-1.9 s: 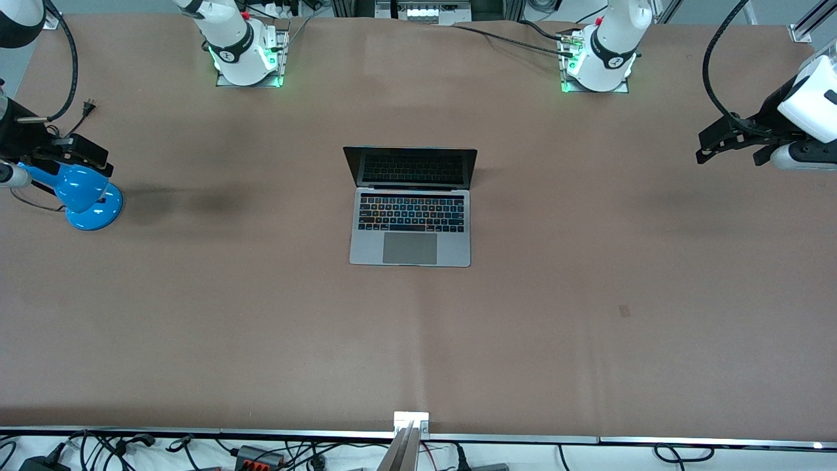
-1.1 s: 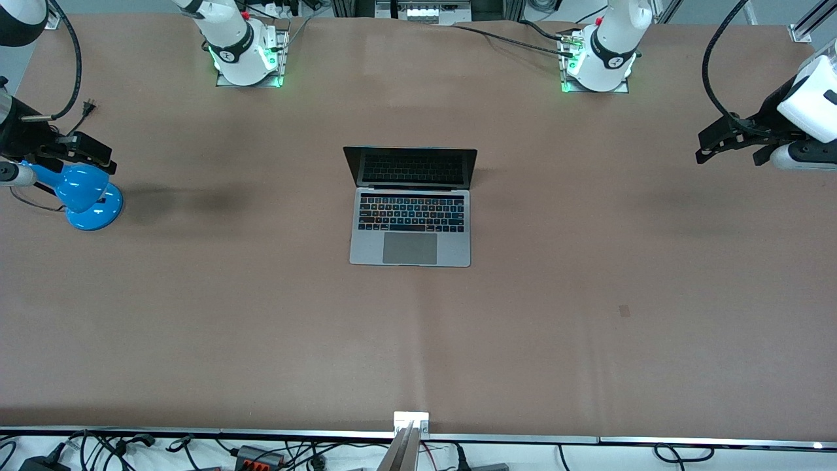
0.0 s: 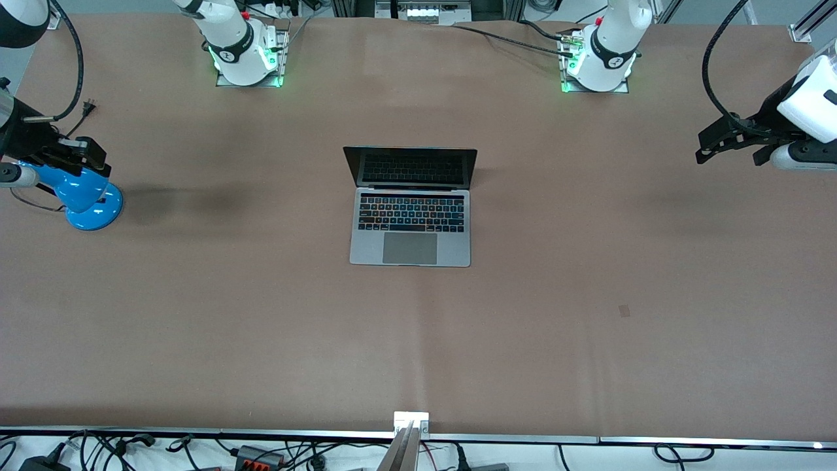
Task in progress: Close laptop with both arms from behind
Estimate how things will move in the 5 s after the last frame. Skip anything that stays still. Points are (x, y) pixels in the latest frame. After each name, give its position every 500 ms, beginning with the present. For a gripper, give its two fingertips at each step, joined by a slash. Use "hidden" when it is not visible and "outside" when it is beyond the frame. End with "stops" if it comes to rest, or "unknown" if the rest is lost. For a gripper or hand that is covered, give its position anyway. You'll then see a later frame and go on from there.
robot's left gripper: (699, 159)/(752, 161) (699, 159)/(752, 161) (699, 159)/(752, 161) (698, 158)/(752, 160) (698, 158)/(751, 160) (698, 157)/(751, 160) (672, 160)/(721, 163) (639, 137)/(672, 144) (572, 122)/(573, 122) (506, 104)/(507, 104) (465, 101)/(466, 101)
robot's right gripper: (80, 172)/(108, 173) (98, 174)/(108, 174) (110, 170)/(110, 170) (126, 169)/(126, 169) (130, 168)/(130, 168) (171, 165)/(171, 165) (199, 163)/(200, 163) (226, 161)/(226, 160) (250, 142)/(251, 142) (311, 124)/(311, 124) (349, 128)/(349, 128)

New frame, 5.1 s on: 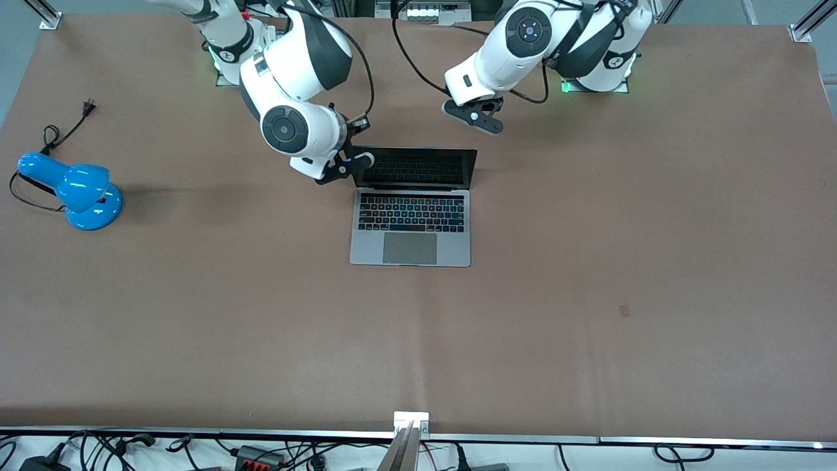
silver laptop: (411, 207) (411, 208) (411, 212) (411, 220) stops
robot's left gripper: (462, 107)/(462, 107) (451, 132)/(451, 132) (454, 152)/(454, 153) (448, 173)/(448, 174) (448, 195)/(448, 195) (449, 218)/(449, 219) (446, 236)/(446, 237) (450, 242)/(450, 243) (451, 246)/(451, 246) (462, 242)/(462, 242) (516, 228)/(518, 229)
robot's right gripper: (351, 133)/(351, 133) (355, 144)/(356, 143) (363, 154)/(363, 154) (369, 171)/(369, 170) (375, 193)/(375, 193) (380, 212)/(381, 212) (375, 228)/(376, 228) (375, 231)/(375, 231) (374, 231)/(375, 231) (372, 233)/(372, 233) (355, 244)/(355, 244)

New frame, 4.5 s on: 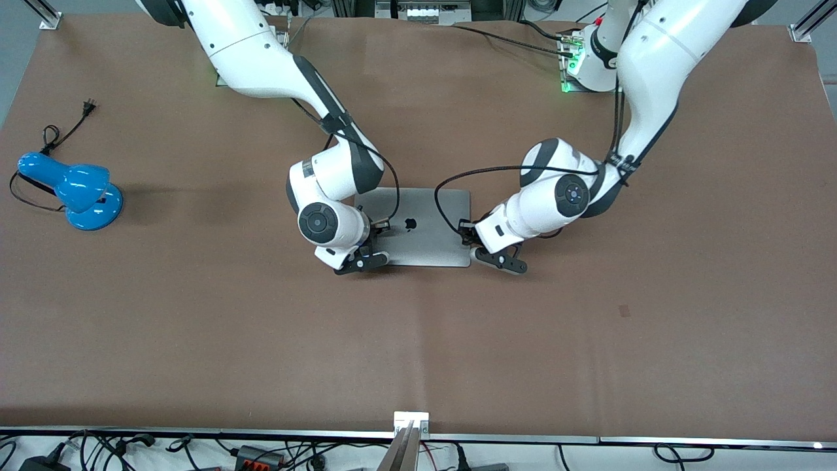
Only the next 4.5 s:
robot's left gripper: (462, 242)/(463, 242) (517, 228)/(518, 229) (585, 219)/(605, 225) (618, 190)/(667, 201) (659, 203)/(717, 213) (672, 193)/(730, 197) (695, 184)/(749, 182) (696, 158)/(751, 156) stops
robot's right gripper: (372, 233)/(372, 233) (355, 244)/(355, 244) (311, 242)/(313, 241) (259, 243)/(284, 241) (172, 245)/(219, 247) (91, 248)/(135, 255) (47, 223)/(95, 228) (51, 197)/(101, 200) (61, 172)/(111, 174) (63, 158)/(113, 160)

